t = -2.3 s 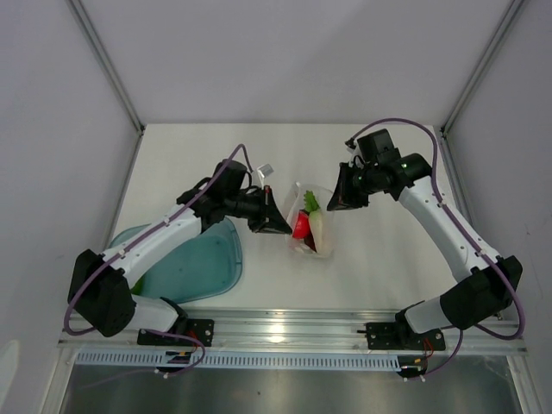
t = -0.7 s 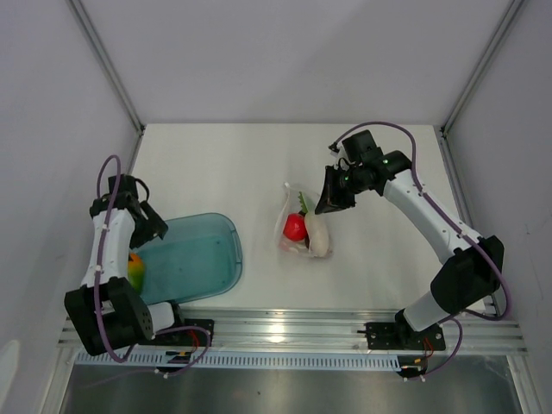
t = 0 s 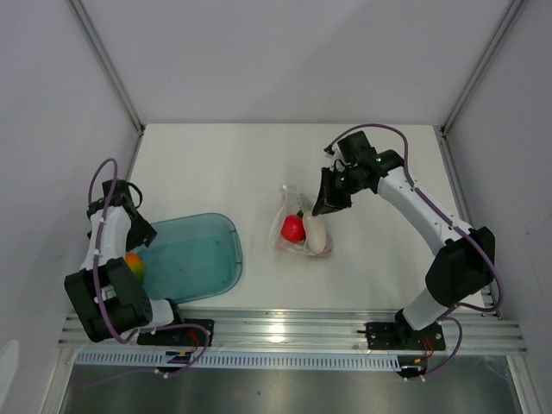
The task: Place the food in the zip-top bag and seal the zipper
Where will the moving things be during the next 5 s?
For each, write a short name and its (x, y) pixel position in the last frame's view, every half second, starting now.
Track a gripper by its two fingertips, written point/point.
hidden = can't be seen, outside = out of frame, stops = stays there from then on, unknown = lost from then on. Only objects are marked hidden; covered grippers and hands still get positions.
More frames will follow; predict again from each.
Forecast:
orange and green mango: (134, 271) (138, 271) (147, 275) (153, 278) (157, 280) (163, 280) (170, 279) (179, 278) (187, 277) (195, 275) (203, 258)
robot's left gripper: (118, 265)/(144, 247) (122, 269)/(146, 254) (134, 262)/(141, 258) (127, 266)/(152, 248) (141, 275)/(162, 252) (146, 279)/(166, 256) (156, 278)/(178, 256) (167, 278)/(192, 260) (176, 281)/(202, 264) (187, 285)/(202, 275) (191, 258)/(207, 245)

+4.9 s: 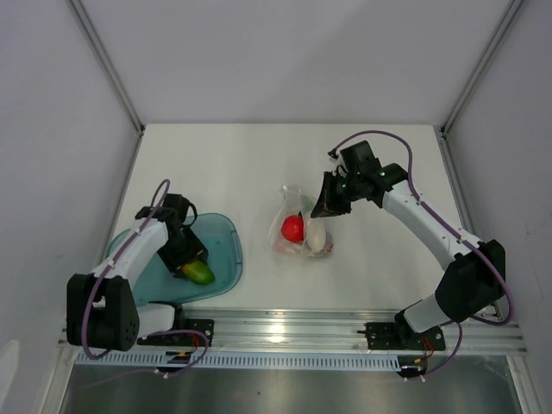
clear zip-top bag: (301, 223) (302, 223) (304, 224) (308, 227) (309, 227) (313, 227) (310, 226) (310, 227) (312, 230) (294, 251) (285, 250)
orange and green mango: (196, 270) (220, 227) (284, 212) (301, 222) (299, 224) (295, 228) (305, 231) (306, 234) (311, 239) (284, 258) (273, 261)
red tomato: (293, 229) (294, 229) (295, 230) (297, 231) (301, 231) (305, 227) (304, 226) (302, 229) (307, 233) (290, 242) (285, 243)
white radish with green leaves: (315, 229) (316, 230) (316, 230) (320, 233) (321, 233) (323, 232) (326, 231) (327, 233) (332, 238) (306, 260) (296, 259)
small dark round fruit: (323, 246) (323, 246) (323, 247) (326, 248) (327, 250) (329, 251) (330, 251) (330, 252) (336, 256) hidden (295, 239)
robot's left gripper: (187, 277)/(204, 264) (213, 225)/(228, 214) (284, 212)/(296, 211) (301, 222)/(312, 224) (292, 231)/(308, 230) (286, 222)/(311, 222) (273, 211)/(300, 214) (261, 224)/(289, 228) (292, 228)/(292, 228) (297, 218)/(297, 218) (291, 226)/(291, 226)
robot's right gripper: (312, 215)/(312, 215) (313, 216)/(313, 216) (313, 213)/(313, 213) (315, 215)/(315, 215) (317, 214)/(317, 214) (317, 212)/(317, 212) (317, 211)/(317, 211) (319, 211)/(319, 211) (321, 216)/(321, 216) (295, 240)/(301, 238) (310, 210)/(327, 208)

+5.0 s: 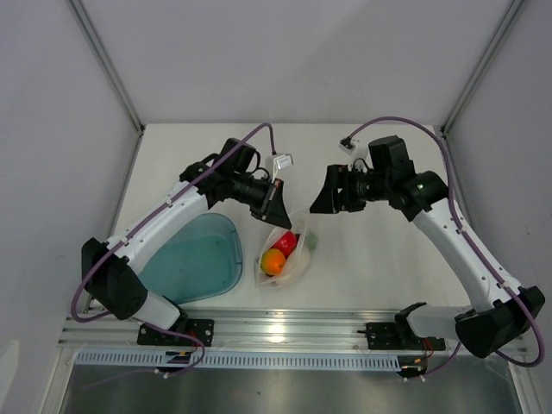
clear zip-top bag: (285, 250) (285, 247) (285, 245) (285, 246) (283, 249) (300, 247) (301, 249) (297, 250) (294, 247) (290, 245) (292, 253)
orange and green mango: (273, 261) (274, 264) (275, 265) (277, 265) (274, 265) (299, 257) (300, 259) (292, 263) (286, 264) (279, 265) (277, 274)
red tomato: (285, 243) (283, 243) (281, 242) (283, 242) (280, 242) (295, 237) (294, 235) (290, 236) (290, 237) (289, 238) (293, 248)
white radish with green leaves: (296, 259) (295, 258) (295, 256) (296, 256) (294, 255) (310, 244) (311, 243) (308, 244) (305, 247) (302, 250) (303, 260)
robot's left gripper: (291, 226)/(291, 226) (289, 226)/(289, 226) (287, 224)/(287, 224) (288, 223)/(288, 223) (285, 219)/(291, 222) (285, 209)/(308, 226) (281, 202)/(310, 219) (291, 211)/(318, 226) (295, 225)/(295, 225) (288, 228)/(288, 228) (292, 242)/(292, 242)
robot's right gripper: (311, 210)/(327, 208) (311, 200)/(323, 204) (302, 189)/(316, 199) (297, 197)/(306, 204) (297, 201)/(298, 201) (302, 194)/(303, 195) (303, 199)/(304, 200) (303, 197)/(303, 198) (306, 194)/(306, 195) (299, 181)/(313, 199) (322, 205)/(335, 201)

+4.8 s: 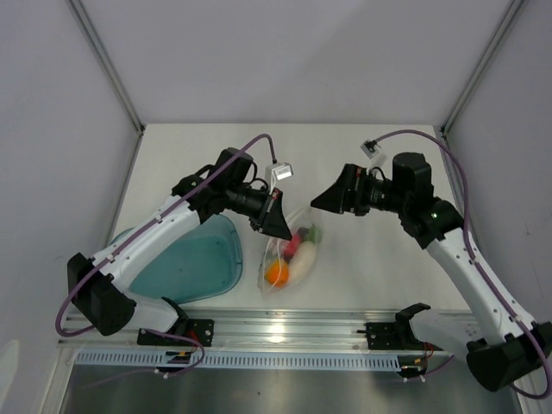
clear zip-top bag: (292, 251) (292, 257) (292, 264) (290, 268) (285, 269) (281, 269) (277, 269) stops
orange and green mango: (277, 272) (276, 277) (276, 283) (274, 286) (269, 283) (264, 281) (260, 279) stops
red tomato: (292, 246) (293, 252) (294, 259) (294, 263) (292, 264) stops
white radish with green leaves: (303, 257) (303, 265) (304, 274) (304, 280) (298, 283) (293, 286) (289, 289) stops
small dark round fruit: (303, 235) (305, 245) (307, 254) (309, 260) hidden hidden hidden hidden hidden hidden hidden
robot's left gripper: (292, 237)/(292, 237) (293, 250)/(293, 250) (294, 256)/(294, 256) (294, 255)/(294, 255) (291, 252)/(291, 252) (292, 244)/(295, 244) (303, 219)/(306, 221) (306, 221)/(310, 223) (309, 225)/(311, 226) (309, 232)/(309, 232) (308, 234)/(308, 234)
robot's right gripper: (312, 202)/(329, 203) (318, 219)/(324, 212) (313, 221)/(314, 215) (314, 228)/(314, 224) (314, 231)/(314, 230) (308, 231)/(308, 231) (305, 236)/(305, 236) stops

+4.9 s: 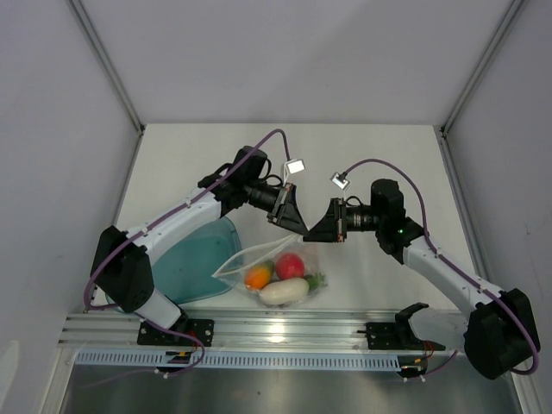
clear zip-top bag: (275, 271) (275, 272) (278, 270) (279, 270) (279, 270) (279, 270) (279, 271) (278, 273) (277, 273) (280, 271) (294, 263)
orange and green mango: (259, 276) (260, 274) (262, 273) (263, 273) (263, 274) (263, 277) (262, 279) (261, 281) (260, 281) (263, 279) (276, 271)
red tomato: (290, 267) (291, 267) (292, 266) (293, 267) (293, 268) (292, 269) (290, 269) (287, 269) (287, 269) (289, 267) (301, 260)
white radish with green leaves: (287, 291) (287, 291) (290, 289) (291, 288) (291, 288) (291, 290) (290, 291) (290, 291) (289, 292) (291, 289) (304, 281)
dark red fruit: hidden (278, 294) (279, 294) (279, 295) (279, 295) (278, 297) (277, 298) (277, 299) (276, 299) (278, 297) (290, 290)
robot's left gripper: (308, 234)/(308, 234) (306, 236)/(306, 236) (299, 243)/(299, 243) (292, 246)/(292, 246) (283, 251)/(283, 251) (276, 253)/(276, 253) (271, 256)/(271, 256) (271, 257)/(271, 257) (272, 258)/(272, 258) (273, 255)/(273, 255) (268, 257)/(268, 257)
robot's right gripper: (303, 237)/(303, 237) (304, 236)/(304, 236) (312, 231)/(312, 231) (312, 231)/(312, 231) (313, 232)/(313, 232) (314, 231)/(314, 231) (308, 226)/(311, 225) (304, 233)/(306, 231) (301, 236)/(301, 236) (303, 233)/(303, 233) (321, 222)/(321, 222)

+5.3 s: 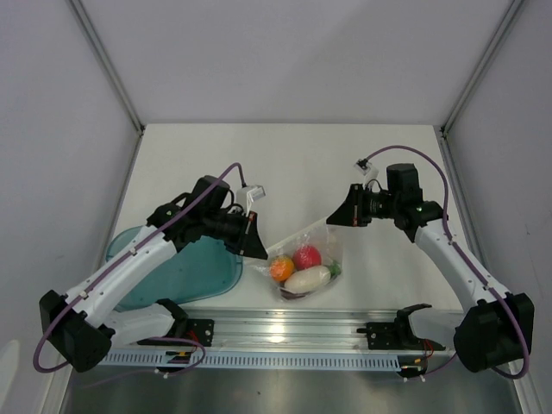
clear zip-top bag: (300, 260) (308, 259) (309, 261) (306, 257) (308, 239) (312, 214) (315, 200) stops
orange and green mango: (281, 268) (288, 264) (288, 265) (287, 257) (290, 236) (294, 208) (300, 191) stops
red tomato: (306, 258) (313, 257) (315, 260) (315, 258) (319, 242) (324, 215) (330, 198) (333, 197) stops
white radish with green leaves: (310, 279) (315, 277) (314, 279) (313, 275) (314, 253) (315, 221) (315, 202) stops
dark red fruit: (294, 287) (299, 284) (299, 285) (298, 283) (301, 267) (304, 239) (304, 219) stops
small dark round fruit: hidden hidden hidden (329, 279) (330, 265) (330, 238) (329, 220) stops
robot's left gripper: (266, 256)/(266, 256) (259, 259)/(259, 259) (256, 259)/(258, 260) (247, 229)/(263, 231) (228, 213)/(246, 215) (225, 221)/(243, 224) (227, 225)/(246, 228) (234, 229)/(252, 232) (239, 232)/(258, 236) (240, 231)/(264, 234) (242, 235)/(264, 235)
robot's right gripper: (328, 220)/(328, 220) (336, 222)/(336, 222) (339, 227)/(339, 227) (336, 223)/(336, 223) (336, 203)/(336, 203) (338, 171)/(338, 171) (348, 171)/(348, 171) (348, 174)/(348, 174) (350, 179)/(350, 179) (344, 170)/(364, 181) (353, 178)/(377, 188)

